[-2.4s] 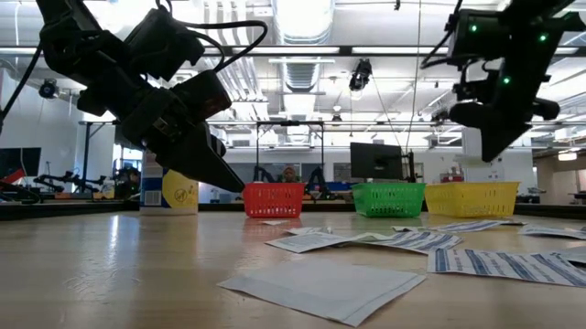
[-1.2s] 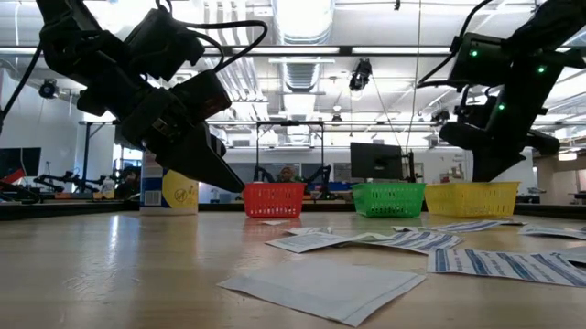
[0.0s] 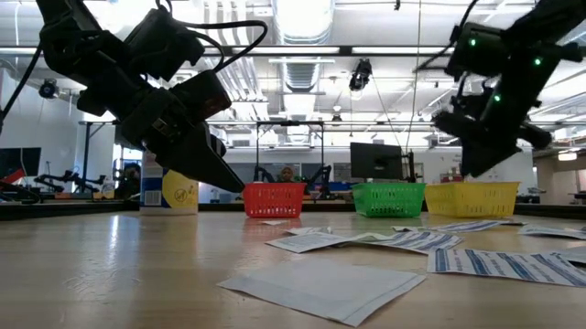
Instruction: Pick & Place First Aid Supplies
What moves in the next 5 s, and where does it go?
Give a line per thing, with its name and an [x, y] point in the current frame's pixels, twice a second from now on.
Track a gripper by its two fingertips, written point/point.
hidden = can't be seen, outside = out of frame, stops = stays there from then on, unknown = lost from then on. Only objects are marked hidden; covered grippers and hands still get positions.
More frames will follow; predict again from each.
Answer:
robot's left gripper: [239, 187]/[237, 185] [245, 184]/[245, 183] [262, 187]/[263, 187] [263, 205]/[265, 206] [254, 216]/[255, 217] [245, 224]/[246, 226] [262, 206]/[263, 207] [262, 223]/[264, 224] [258, 234]/[257, 235] [248, 242]/[244, 244] [249, 240]/[245, 242]
robot's right gripper: [464, 177]/[473, 177] [438, 150]/[444, 153] [407, 127]/[409, 130] [382, 142]/[385, 144] [353, 144]/[355, 146] [326, 158]/[329, 160] [322, 158]/[325, 160] [322, 158]/[325, 160] [326, 180]/[329, 182] [307, 196]/[316, 204] [301, 211]/[311, 218]

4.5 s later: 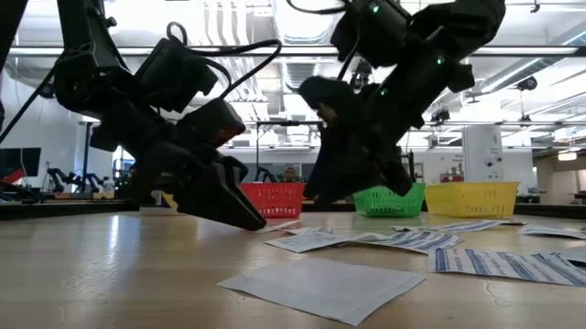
small white wrapped bandage: [277, 226] [277, 226] [281, 225] [282, 223] [281, 224] [281, 217] [286, 209] [316, 190] [359, 159] [392, 130] [424, 124]
robot's left gripper: [248, 242]/[244, 244] [249, 240]/[245, 242] [258, 231]/[256, 233] [259, 230]/[258, 232] [262, 225]/[261, 227] [265, 220]/[264, 221] [269, 203]/[268, 203] [256, 162]/[254, 161] [222, 144]/[220, 142] [201, 154]/[199, 152] [206, 148]/[204, 146]
robot's right gripper: [307, 196]/[316, 204] [301, 211]/[311, 218] [288, 223]/[298, 230] [286, 218]/[291, 222] [288, 220]/[288, 220] [285, 210]/[285, 210] [295, 192]/[295, 192] [320, 179]/[320, 179] [363, 142]/[363, 142] [396, 107]/[396, 107] [428, 106]/[428, 106]

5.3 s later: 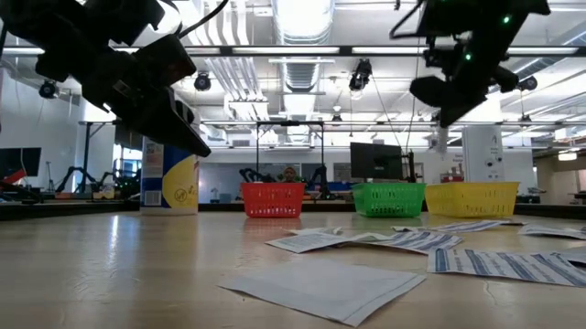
small white wrapped bandage: [442, 139] [461, 165] [467, 181] [462, 183] hidden hidden hidden hidden hidden hidden hidden
robot's left gripper: [206, 150]/[203, 148] [206, 150]/[203, 148] [206, 150]/[203, 148] [206, 150]/[203, 148] [206, 150]/[203, 148] [205, 150]/[202, 147] [162, 173]/[159, 170] [66, 171]/[58, 167] outside outside [92, 224]/[82, 225]
robot's right gripper: [442, 125]/[442, 125] [461, 153]/[462, 153] [466, 168]/[466, 168] [465, 175]/[465, 175] [460, 169]/[467, 168] [454, 170]/[460, 170] [419, 149]/[422, 150] [404, 132]/[406, 133] [402, 126]/[405, 128] [395, 146]/[398, 147] [380, 151]/[383, 152]

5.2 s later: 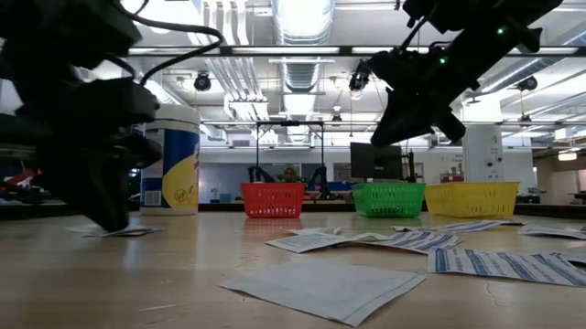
blue and white wipe packet: [121, 228] [203, 226] [231, 223] [231, 223] [231, 223] [228, 221] [229, 221] [239, 222] [247, 222] stops
white printed packet: [94, 229] [179, 228] [205, 226] [205, 226] [205, 226] [204, 226] [204, 226] [211, 226] [217, 226] stops
white printed packet: [130, 231] [211, 228] [240, 226] [240, 226] [240, 226] [239, 226] [239, 226] [248, 226] [255, 226] stops
robot's left gripper: [123, 225]/[114, 227] [197, 227]/[194, 228] [232, 210]/[232, 211] [223, 180]/[223, 180] [214, 204]/[213, 205] [206, 218]/[205, 220] [205, 219]/[205, 220] [217, 221]/[217, 221] [227, 226]/[228, 226] stops
robot's right gripper: [373, 144]/[376, 146] [372, 143]/[374, 144] [368, 137]/[370, 139] [354, 113]/[356, 116] [350, 102]/[352, 105] [332, 131]/[335, 133] [302, 138]/[305, 141] [300, 138]/[309, 147] [300, 144]/[310, 153] [270, 189]/[282, 198] [264, 209]/[277, 215]

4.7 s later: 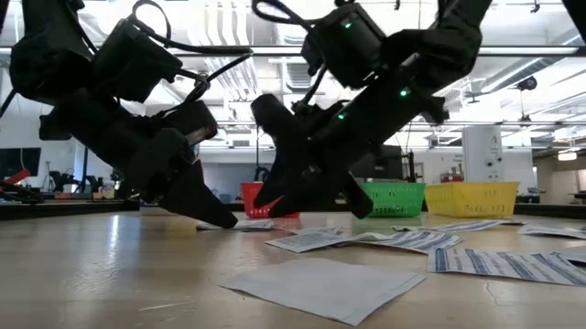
blue and white wipe packet: [251, 223] [251, 223] [254, 215] [253, 217] [253, 220] [253, 222] [253, 220] [254, 218] [255, 217] [271, 194] [288, 186]
robot's left gripper: [229, 226]/[229, 226] [229, 226]/[229, 226] [229, 225]/[229, 225] [229, 225]/[229, 225] [229, 225]/[229, 225] [229, 225]/[229, 225] [229, 225]/[229, 225] [235, 217]/[236, 217] [238, 211]/[238, 210] [235, 193]/[235, 193] [218, 174]/[218, 174]
robot's right gripper: [257, 204]/[269, 212] [267, 216]/[280, 223] [255, 208]/[266, 215] [253, 203]/[263, 210] [258, 209]/[267, 215] [265, 216]/[276, 222] [256, 208]/[265, 215] [256, 210]/[262, 214] [259, 211]/[259, 211] [260, 178]/[260, 178] [290, 179]/[290, 179]

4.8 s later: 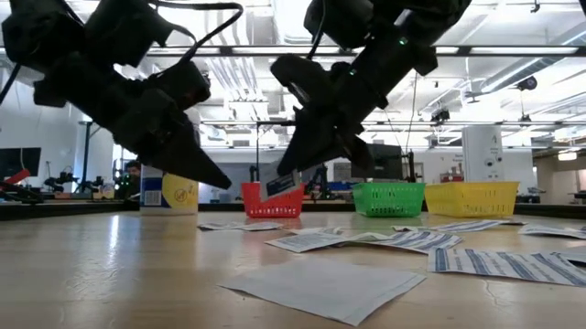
blue and white wipe packet: [280, 180] [312, 183] [347, 151] [371, 138] [389, 149] [392, 158] hidden hidden hidden hidden hidden
robot's left gripper: [228, 181]/[228, 181] [211, 160]/[211, 159] [210, 159]/[210, 158] [204, 165]/[205, 165] [198, 168]/[199, 167] [190, 179]/[191, 178] [195, 195]/[196, 194] [200, 191]/[200, 190] [206, 186]/[205, 185] [208, 189]/[208, 189] [210, 199]/[210, 199]
robot's right gripper: [280, 172]/[281, 172] [309, 183]/[309, 183] [349, 149]/[349, 149] [375, 118]/[375, 118] [393, 147]/[393, 147] [394, 154]/[394, 154] [392, 176]/[392, 176] [387, 174]/[390, 175] [365, 148]/[370, 152] [359, 134]/[362, 137] [335, 105]/[337, 109]

